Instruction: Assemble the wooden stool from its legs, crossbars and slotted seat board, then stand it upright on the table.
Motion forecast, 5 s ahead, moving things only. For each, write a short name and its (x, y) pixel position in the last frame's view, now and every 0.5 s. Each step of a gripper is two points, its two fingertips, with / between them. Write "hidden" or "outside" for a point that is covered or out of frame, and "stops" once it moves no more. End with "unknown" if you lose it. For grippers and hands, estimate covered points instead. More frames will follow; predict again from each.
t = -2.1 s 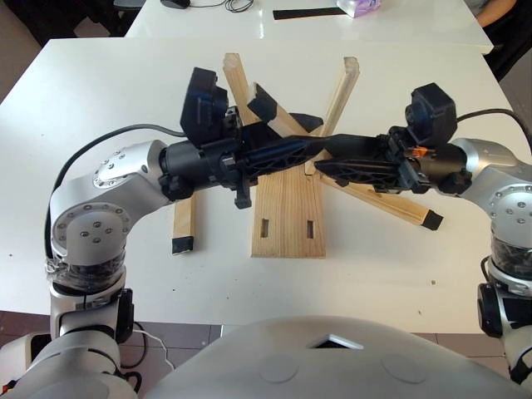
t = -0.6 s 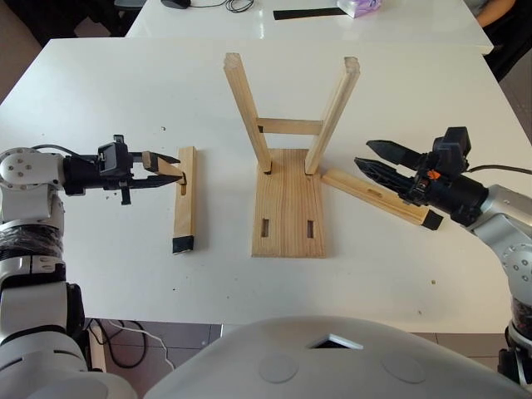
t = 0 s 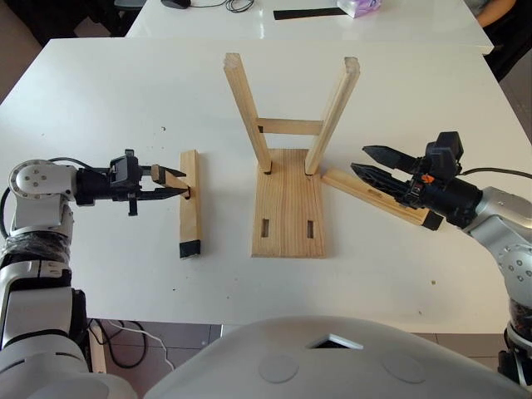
short wooden crossbar with black ends: (170, 180) (193, 190) (206, 186) (220, 182) (218, 182) (205, 184) (202, 185) (203, 187) (203, 191) stops
wooden leg with black tip: (190, 204) (215, 211) (227, 209) (238, 207) (236, 208) (224, 210) stops
left gripper: (187, 175)/(189, 190) (208, 182)/(211, 197) (221, 179)/(224, 194) (233, 176)/(237, 190) (231, 177)/(235, 190) (219, 180)/(223, 193) (207, 181)/(220, 202) (201, 174)/(219, 203) (201, 153)/(213, 179) (208, 133)/(220, 154) (223, 129)/(235, 149)
right gripper: (362, 149)/(350, 165) (359, 155)/(348, 173) (356, 159)/(345, 177) (352, 163)/(341, 181) (351, 166)/(340, 184) (350, 168)/(339, 186) (350, 171)/(338, 189) (349, 173)/(338, 192) stops

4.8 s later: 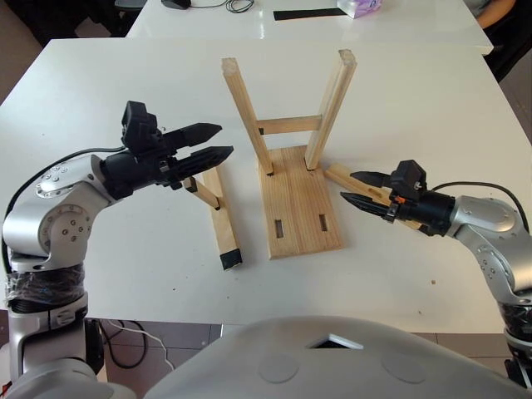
short wooden crossbar with black ends: (202, 192) (202, 192) (202, 192) (202, 192) (201, 191) (202, 191) (197, 190) (193, 189) (190, 189) (193, 188) (106, 77)
wooden leg with black tip: (222, 214) (222, 214) (222, 214) (222, 214) (222, 214) (221, 214) (213, 214) (208, 214) (208, 214) (209, 214) (164, 104)
left gripper: (222, 127)/(234, 148) (224, 131)/(237, 151) (227, 135)/(239, 155) (239, 141)/(249, 162) (258, 202)/(269, 229) (252, 228)/(263, 249) (222, 226)/(235, 244) (197, 224)/(213, 240) (194, 220)/(216, 233) (199, 216)/(220, 224) (147, 124)/(171, 130)
right gripper: (350, 174)/(339, 194) (350, 173)/(340, 193) (350, 173)/(340, 193) (347, 174)/(338, 193) (349, 177)/(340, 196) (349, 180)/(339, 199) (358, 186)/(346, 203) (366, 190)/(352, 206) (371, 184)/(357, 199) (368, 184)/(354, 199) (391, 154)/(375, 171)

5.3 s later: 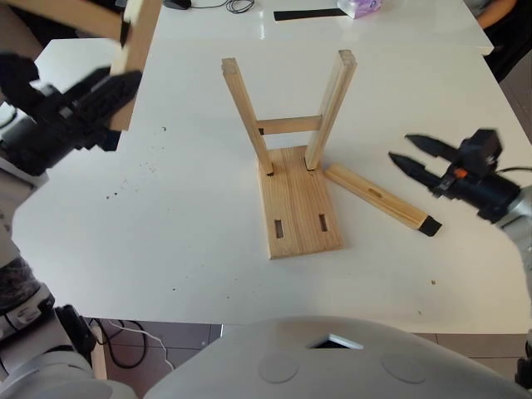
short wooden crossbar with black ends: (54, 10) (245, 4) (243, 42) (239, 73) (239, 87) (287, 17) (309, 144) (296, 176) (290, 193) (295, 192) (298, 188)
wooden leg with black tip: (137, 37) (314, 46) (370, 76) (362, 90) (370, 94) (378, 54) (391, 126) (363, 167) (352, 188) (359, 187) (362, 186)
left gripper: (115, 68)/(142, 73) (273, 76)/(299, 105) (295, 120)/(314, 152) (298, 131)/(317, 163) (297, 137)/(314, 170) (284, 142)/(297, 173) (243, 176)/(254, 202) (264, 215)/(272, 245) (277, 240)/(283, 272) (277, 231)/(283, 262) (268, 218)/(273, 249)
right gripper: (405, 136)/(388, 154) (380, 52)/(384, 102) (362, 96)/(347, 130) (349, 104)/(324, 133) (349, 112)/(321, 145) (391, 40)/(368, 67) (362, 136)/(361, 165) (353, 165)/(341, 195) (351, 180)/(333, 212) (358, 179)/(338, 211) (359, 179)/(339, 210)

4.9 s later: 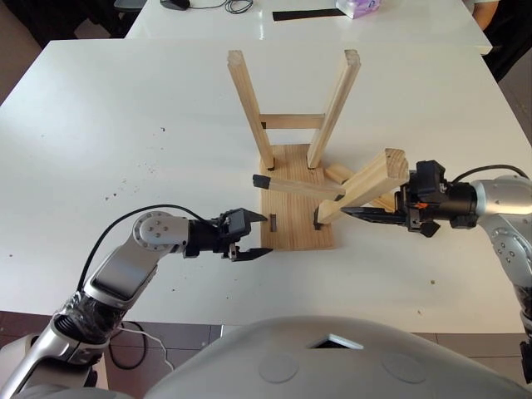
short wooden crossbar with black ends: (298, 188) (295, 190) (291, 192) (288, 194) (303, 189) (318, 185) (324, 185) stops
wooden leg with black tip: (363, 186) (358, 188) (353, 189) (347, 190) (363, 186) (379, 182) (386, 183) stops
wooden leg with black tip: (382, 199) (381, 200) (380, 201) (379, 202) (380, 202) (380, 202) (381, 202) (381, 202) (381, 202) (383, 200) (386, 176)
slotted seat board with two legs and crossbar: (295, 160) (295, 158) (295, 155) (295, 153) (309, 151) (322, 148) (327, 147) stops
left gripper: (269, 219)/(274, 249) (264, 216)/(269, 246) (260, 214)/(265, 243) (255, 212)/(261, 239) (257, 209)/(264, 236) (259, 206)/(267, 233) (259, 205)/(270, 231) (253, 204)/(266, 228) (245, 205)/(260, 228) (242, 202)/(257, 225) (249, 176)/(265, 202)
right gripper: (361, 179)/(340, 209) (353, 180)/(336, 210) (345, 181)/(332, 211) (337, 183)/(327, 212) (352, 178)/(343, 210) (367, 173)/(358, 208) (382, 186)/(375, 219) (406, 182)/(389, 205) (401, 202)/(372, 215) (401, 210)/(375, 219) (407, 190)/(385, 204)

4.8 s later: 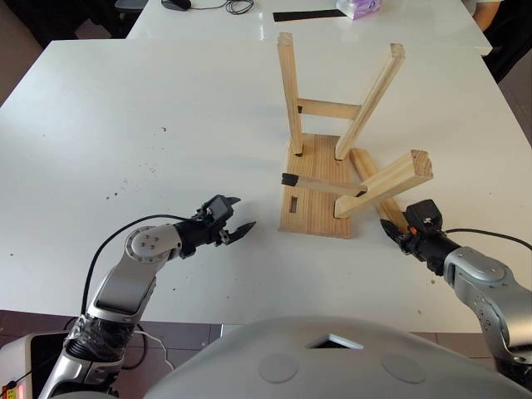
wooden leg with black tip: (384, 198) (389, 143) (394, 88) (399, 33) (354, 51) (288, 64) (254, 71) (249, 75) (158, 46) (186, 94) (214, 143)
left gripper: (241, 199)/(256, 222) (260, 140)/(277, 172) (279, 80)/(299, 122) (298, 20)/(320, 72) (309, 14)/(347, 67) (327, 2)/(346, 58) (327, 15)/(333, 69) (299, 7)/(303, 57) (162, 0)/(181, 26) (195, 58)/(209, 85) (229, 116)/(237, 144)
right gripper: (402, 212)/(381, 219) (413, 157)/(391, 181) (423, 102)/(402, 144) (434, 47)/(412, 106) (413, 83)/(400, 144) (394, 112)/(386, 170) (382, 126)/(377, 182) (378, 111)/(382, 168) (477, 34)/(466, 57) (458, 65)/(447, 88) (440, 96)/(428, 119)

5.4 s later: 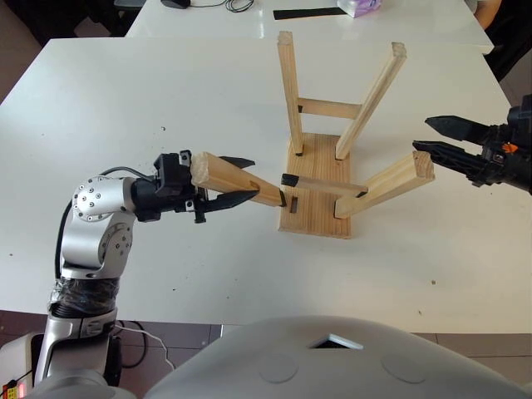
short wooden crossbar with black ends: (324, 185) (324, 185) (324, 188) (317, 194) (317, 194) (318, 193) (324, 179) (331, 166) stops
wooden leg with black tip: (386, 184) (386, 184) (386, 185) (380, 190) (379, 189) (380, 188) (384, 170) (389, 153) (389, 150) (388, 149) (385, 150)
wooden leg with black tip: (237, 181) (248, 185) (250, 185) (247, 186) (254, 184) (262, 181) (272, 173) (281, 164) (284, 162) stops
slotted seat board with two legs and crossbar: (327, 147) (327, 147) (326, 147) (316, 151) (314, 150) (314, 149) (314, 140) (313, 132) stops
left gripper: (255, 163)/(259, 191) (268, 171)/(270, 200) (273, 173)/(272, 201) (271, 175)/(268, 203) (277, 174)/(274, 201) (285, 171)/(283, 198) (292, 161)/(294, 185) (299, 150)/(306, 172) stops
right gripper: (425, 121)/(412, 144) (416, 121)/(405, 144) (411, 123)/(399, 147) (411, 129)/(398, 152) (408, 129)/(394, 153) (404, 127)/(390, 152) (380, 90)/(357, 113) (356, 53)/(324, 74) (335, 96)/(306, 114) (324, 131)/(300, 146) outside

